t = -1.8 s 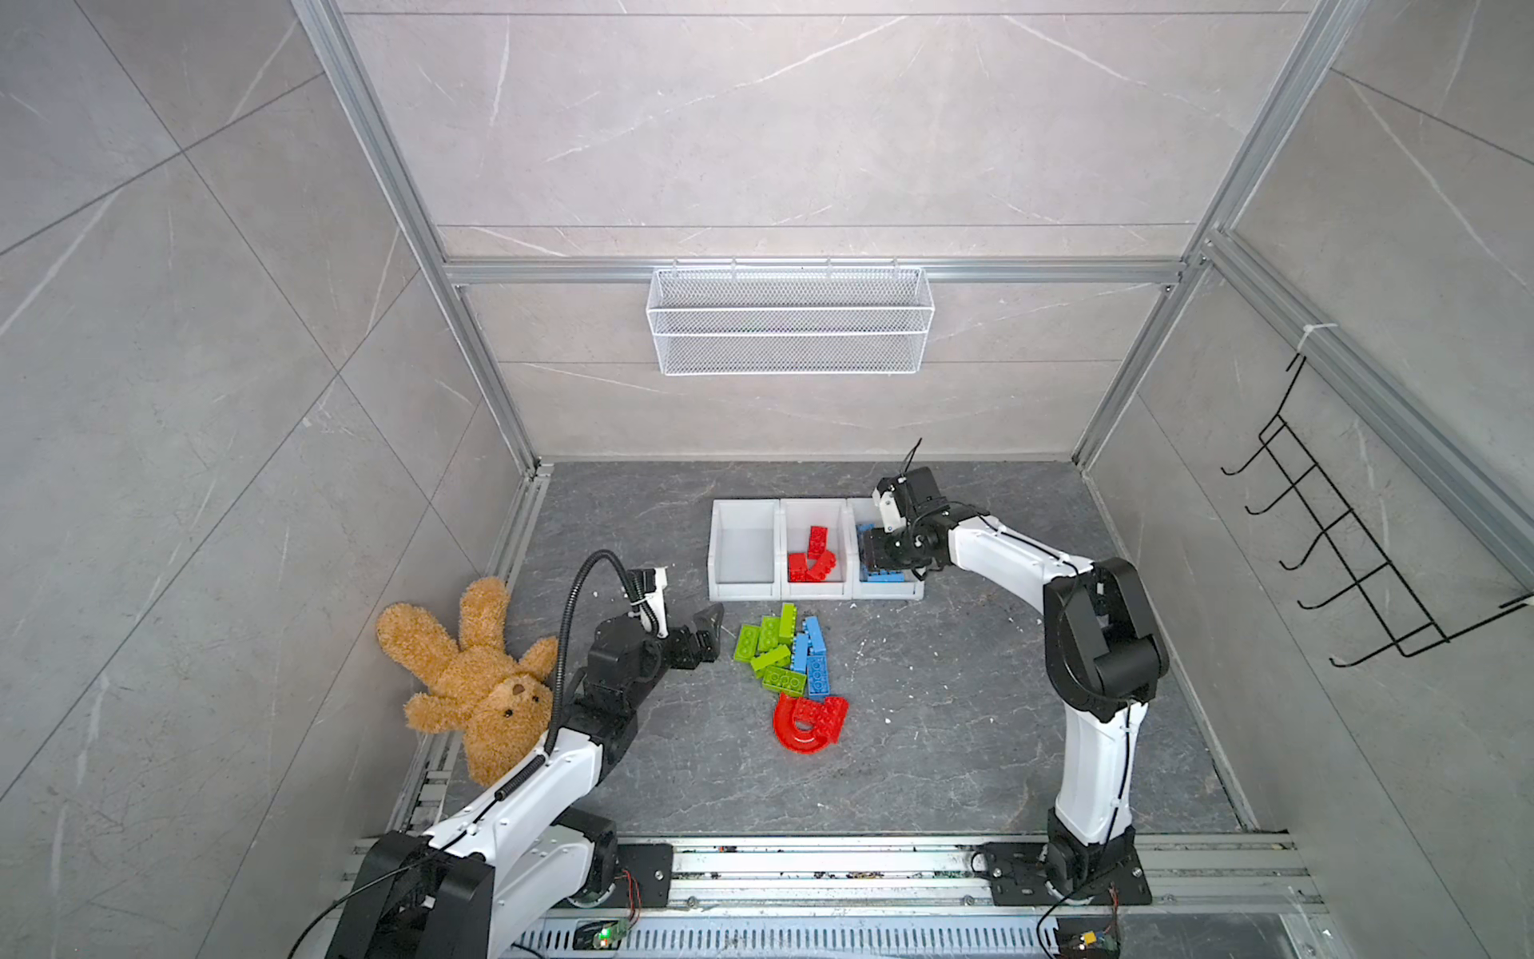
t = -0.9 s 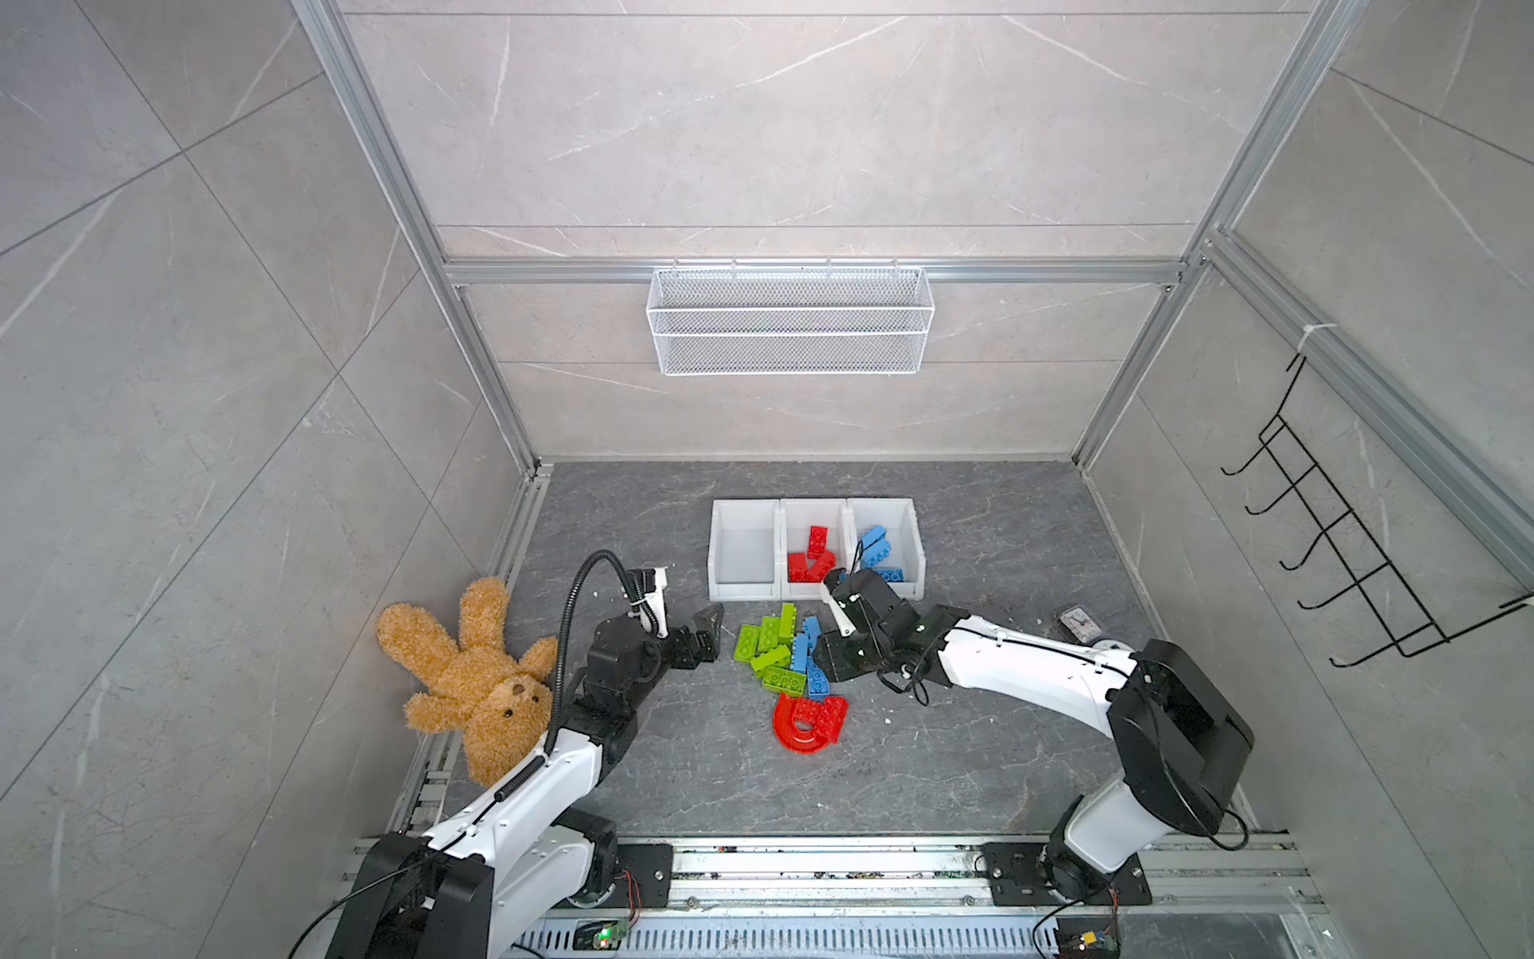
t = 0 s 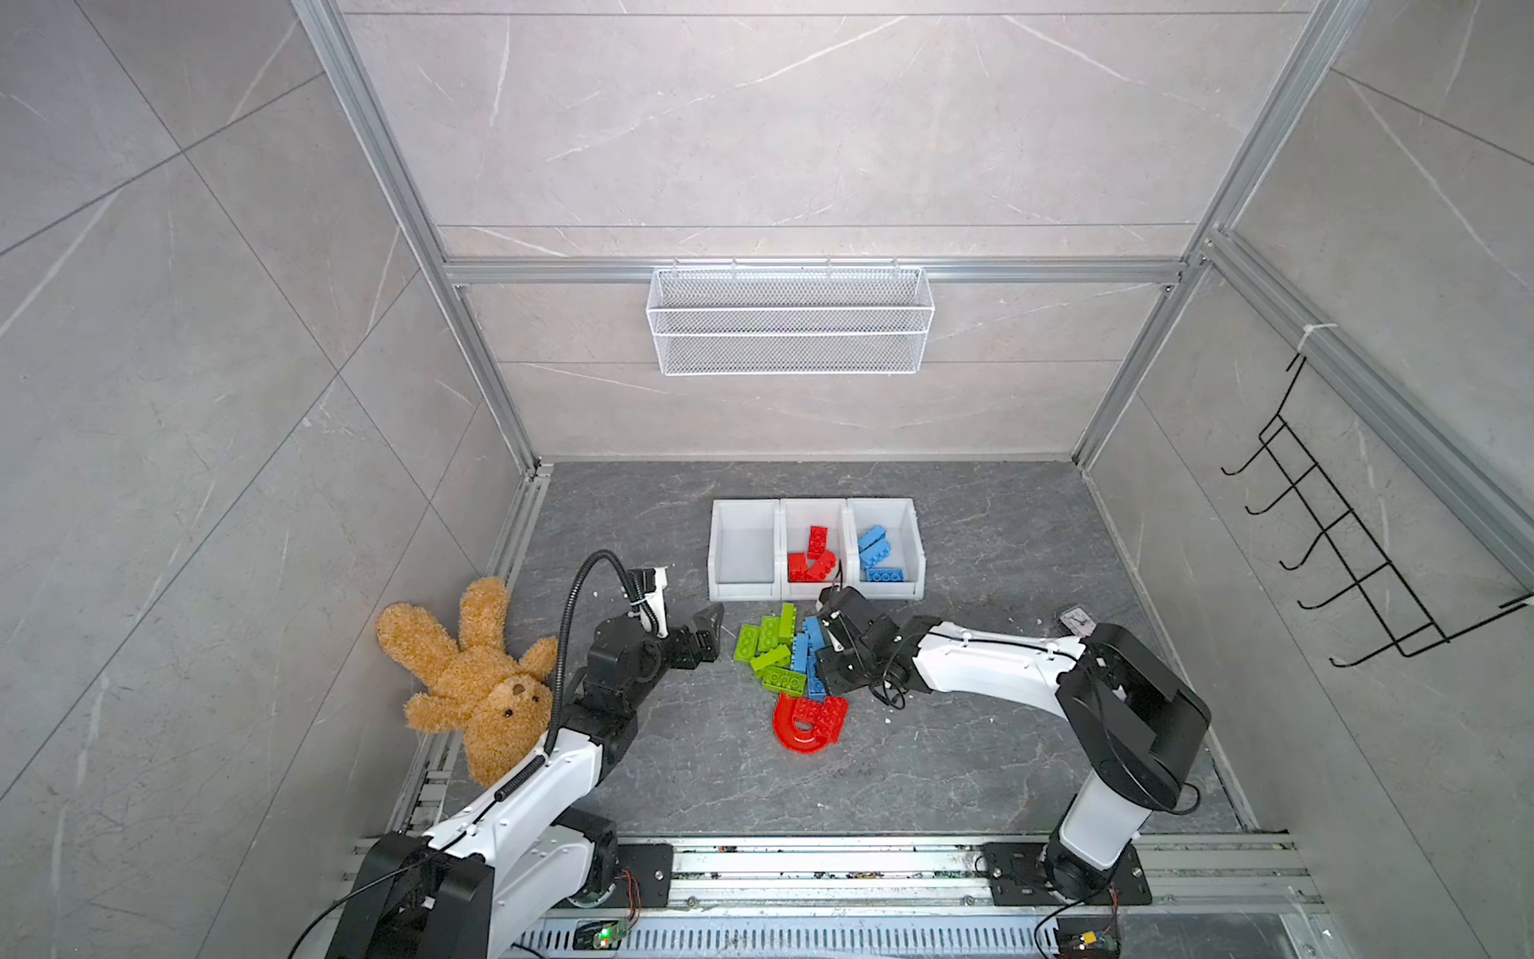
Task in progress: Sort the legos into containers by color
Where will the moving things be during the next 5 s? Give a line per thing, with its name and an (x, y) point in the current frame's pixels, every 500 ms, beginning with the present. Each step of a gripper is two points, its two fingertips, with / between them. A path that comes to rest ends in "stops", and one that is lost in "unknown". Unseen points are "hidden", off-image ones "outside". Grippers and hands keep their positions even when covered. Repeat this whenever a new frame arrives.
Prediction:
long blue lego brick: (817, 674) (827, 674) (822, 674) (817, 674) (839, 669) (865, 616) (891, 563) (894, 544) (894, 551) stops
right gripper: (817, 664)/(827, 690) (835, 655)/(843, 681) (815, 664)/(825, 690) (810, 669)/(820, 695) (832, 662)/(841, 688) (856, 607)/(863, 632) (880, 552)/(885, 576) (885, 532)/(889, 556) (882, 537)/(889, 563) (877, 539)/(885, 566) (836, 581)/(846, 609)

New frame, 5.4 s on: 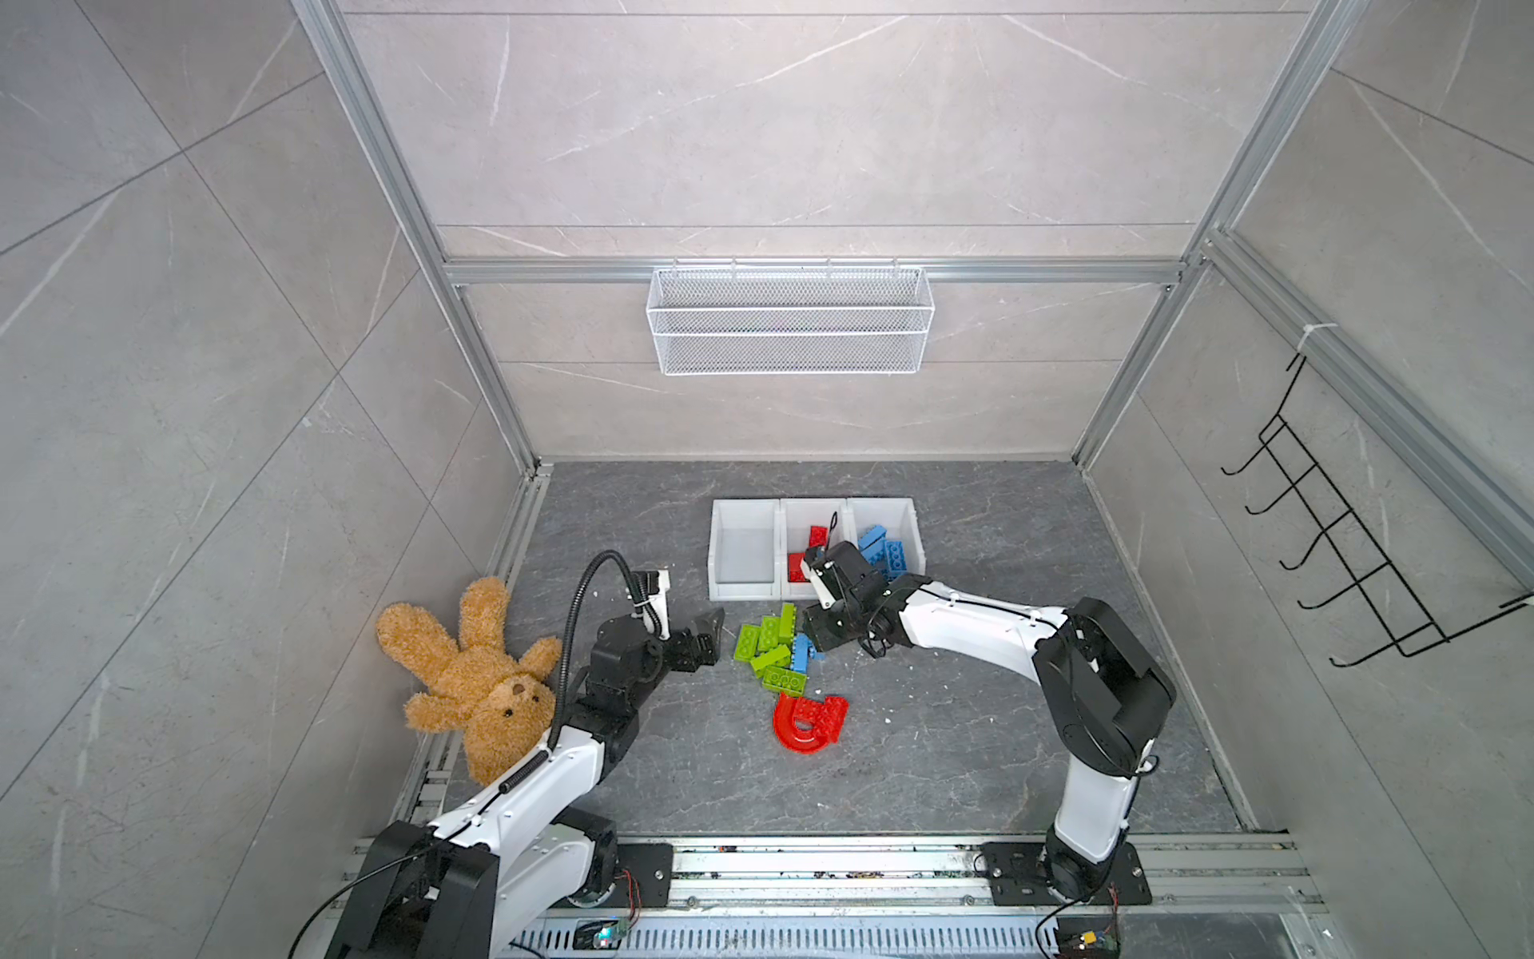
blue lego brick: (813, 633) (813, 633) (829, 638) (829, 638) (829, 640) (829, 640) (862, 609) (879, 566) (877, 550) (879, 560) hidden
right gripper: (801, 621)/(815, 650) (805, 623)/(817, 650) (822, 631)/(832, 655) (820, 633)/(832, 657) (820, 635)/(832, 659) (822, 635)/(832, 659) (855, 603)/(862, 627) (872, 555)/(879, 579) (870, 535)/(875, 559) (860, 527)/(865, 554) (836, 573)/(851, 602)

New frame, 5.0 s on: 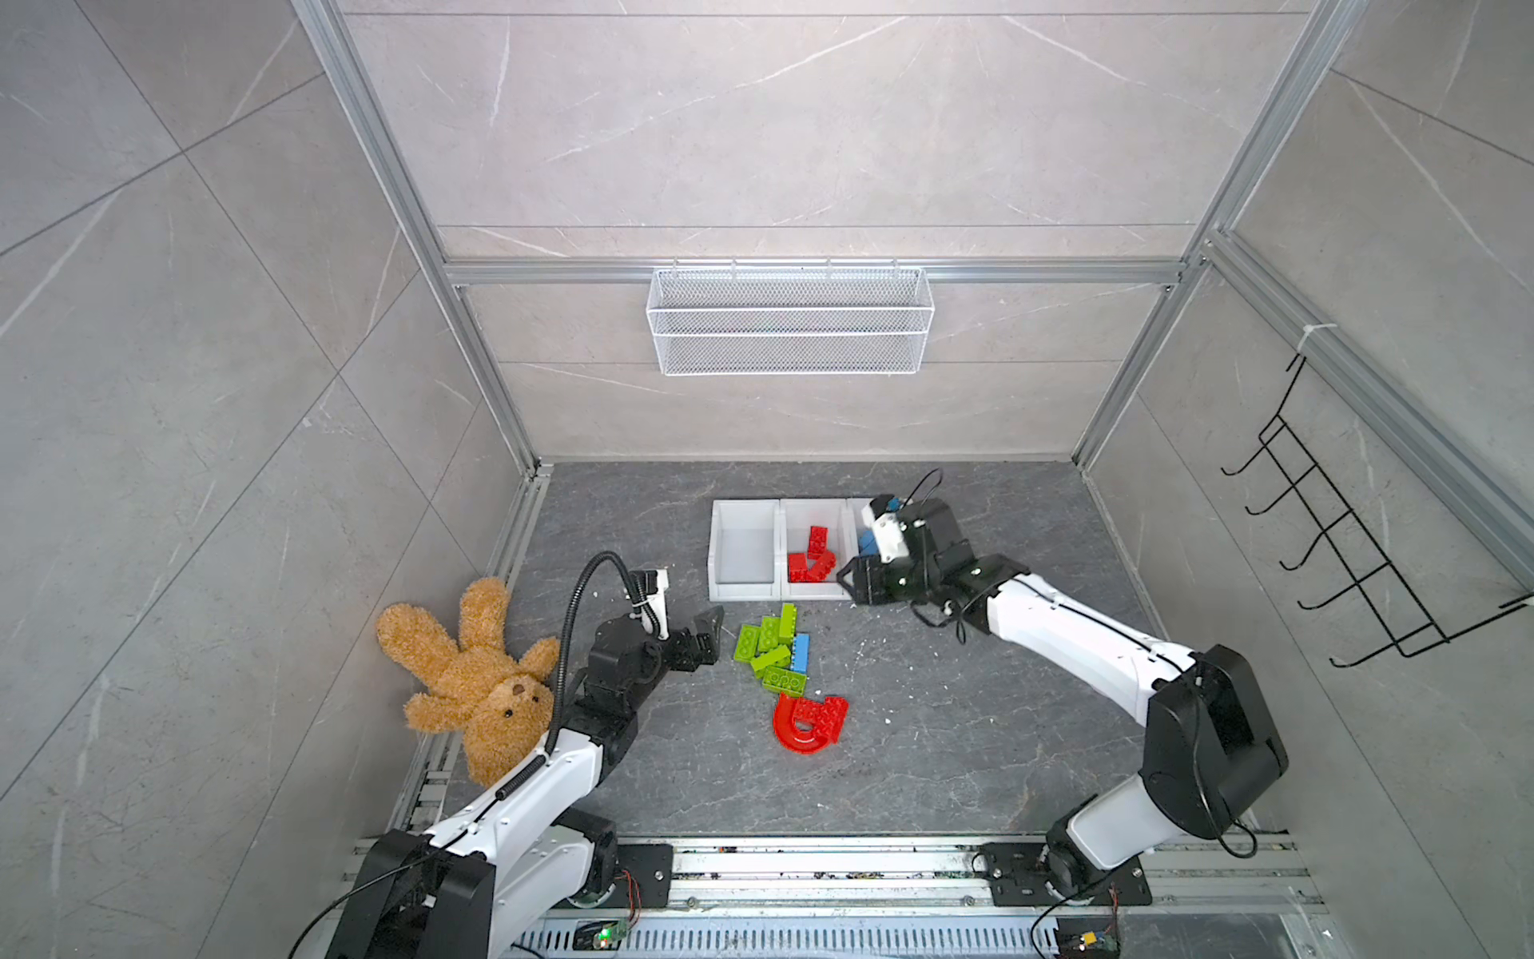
right gripper: (836, 573)/(851, 602) (791, 645)/(803, 674) (784, 643)/(796, 669) (793, 645)/(805, 669) (802, 645)/(814, 671) (813, 643)/(825, 669) (823, 629)/(837, 655) (804, 638)/(818, 664) (791, 647)/(805, 673) (798, 647)/(811, 673) (804, 647)/(816, 672)

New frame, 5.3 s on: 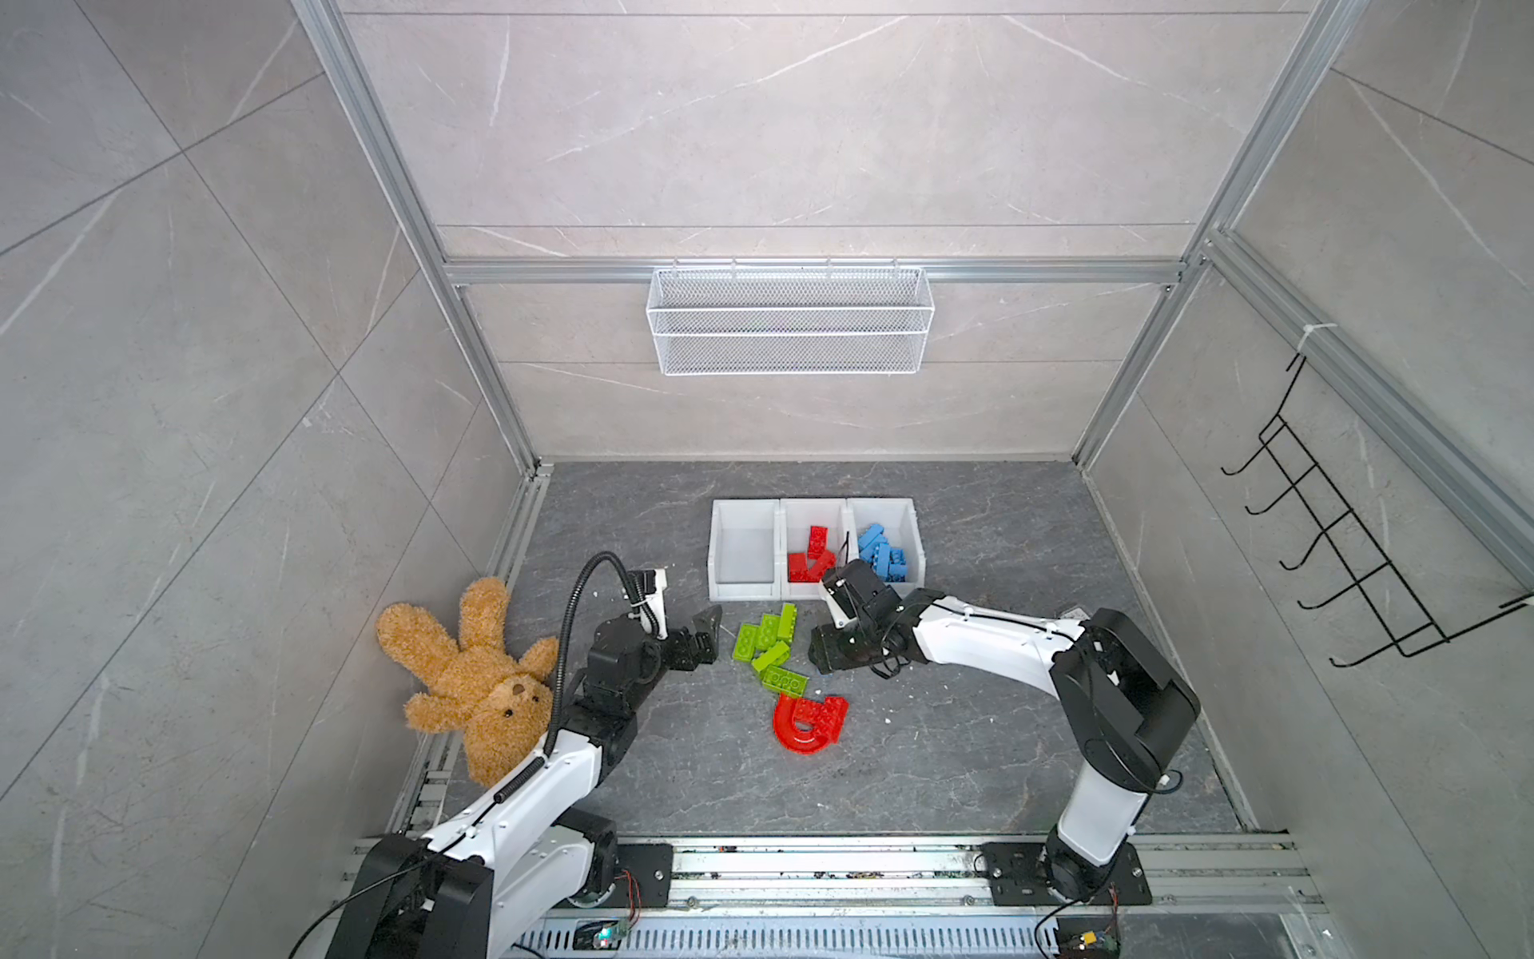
blue lego brick: hidden (827, 669) (837, 654) (854, 630) (891, 570) (894, 549) (892, 551) (892, 554) hidden (889, 554) (889, 554)
right gripper: (808, 647)/(820, 671) (807, 644)/(819, 668) (818, 633)/(829, 657) (840, 617)/(847, 641) (879, 558)/(886, 581) (882, 537)/(889, 560) (880, 535)/(887, 561) (863, 574)/(877, 602) (820, 665)/(846, 692) (785, 706)/(812, 729) (786, 710)/(815, 733)

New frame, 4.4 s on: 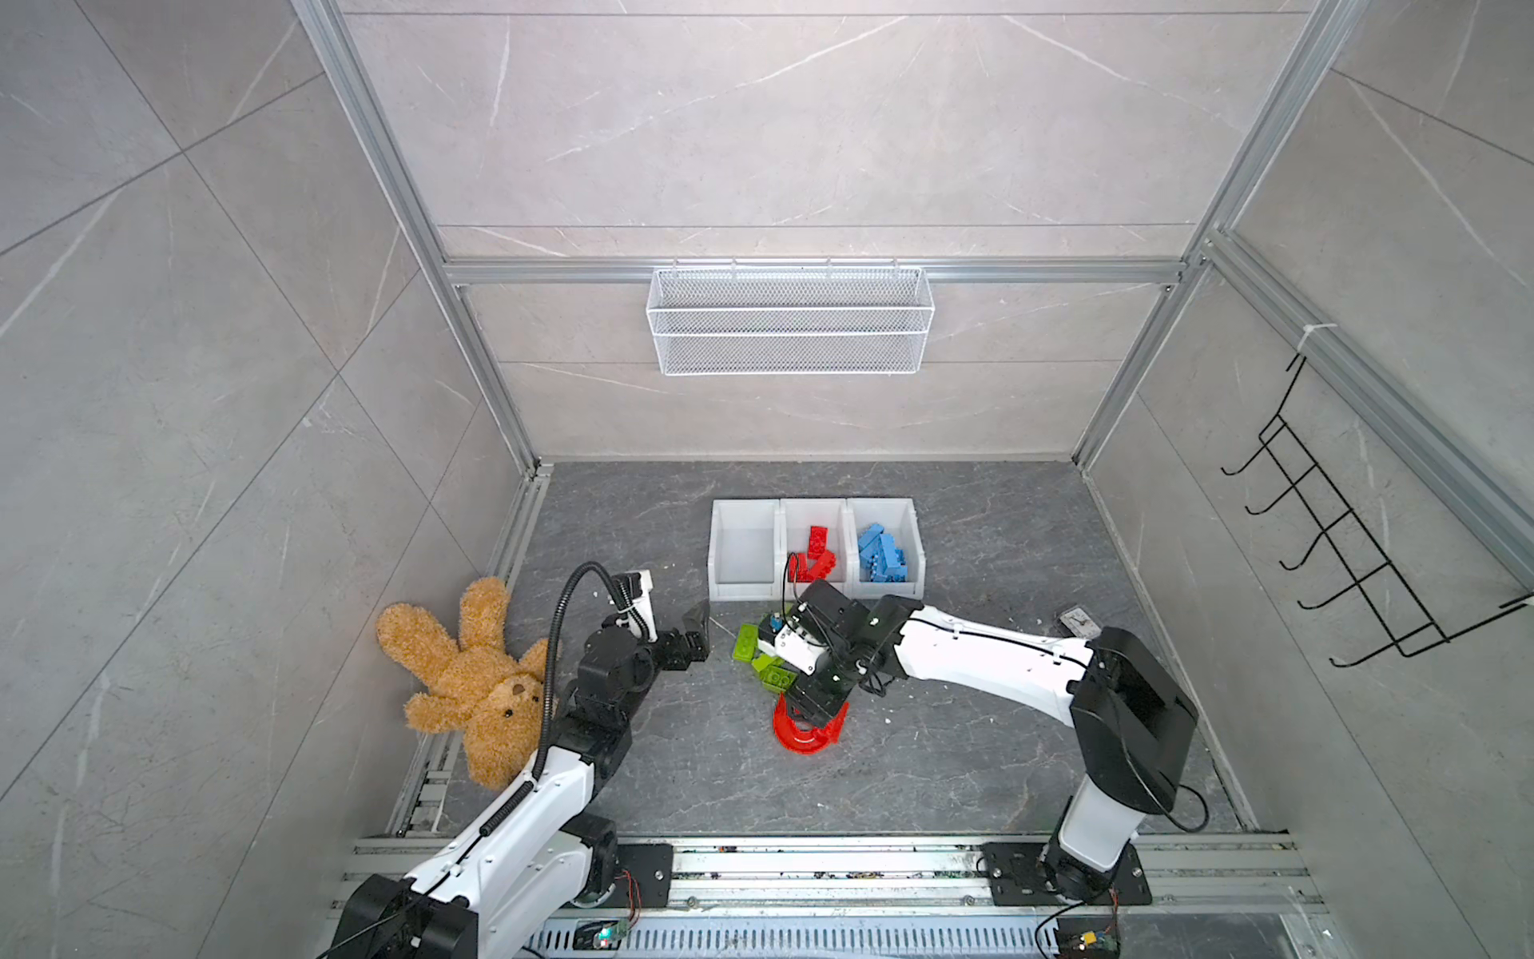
red lego brick: (834, 714) (834, 714) (834, 714) hidden hidden hidden hidden hidden (810, 559) stops
right gripper: (786, 707)/(813, 729) (783, 707)/(812, 731) (792, 719)/(822, 740) (799, 726)/(833, 745) (805, 726)/(839, 743) (807, 708)/(839, 727) (817, 620)/(838, 642) (799, 550)/(814, 575) (792, 547)/(807, 574) (797, 562)/(813, 588) (798, 668)/(822, 690)

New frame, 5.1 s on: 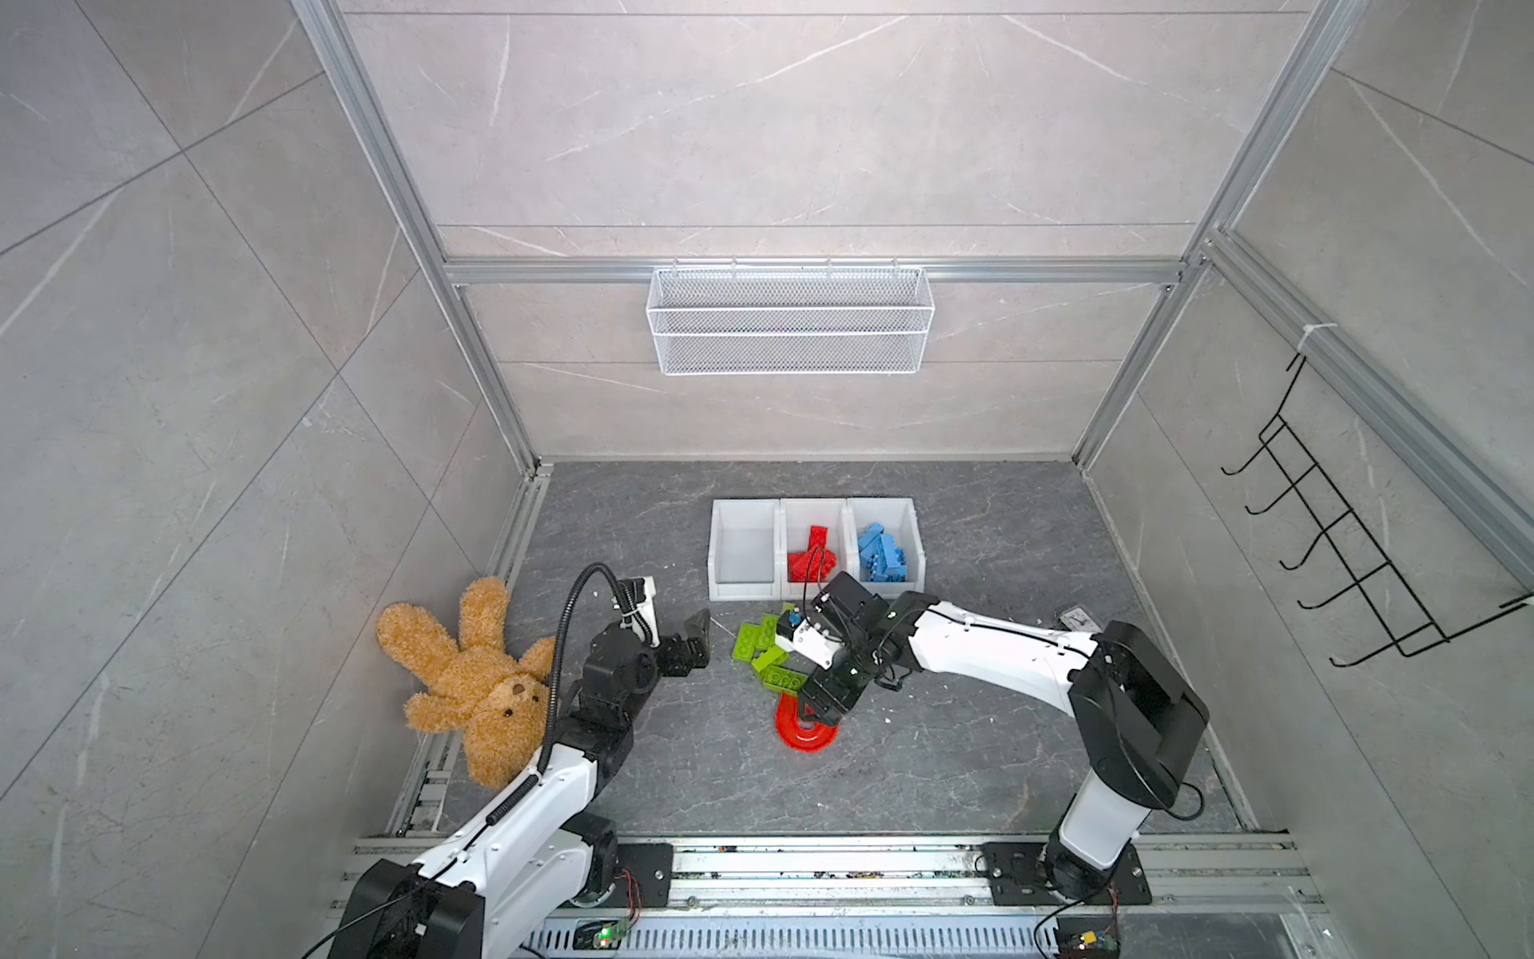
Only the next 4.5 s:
red lego arch: (805, 724) (805, 723) (805, 719) (809, 719) (822, 708) (830, 661) (823, 592) (815, 547) stops
right gripper: (798, 705)/(825, 726) (793, 721)/(817, 740) (793, 717)/(815, 736) (797, 716)/(819, 736) (810, 706)/(830, 725) (818, 659)/(836, 678) (811, 588)/(826, 608) (804, 538)/(815, 561) (803, 529)/(813, 556) (793, 571)/(809, 598)

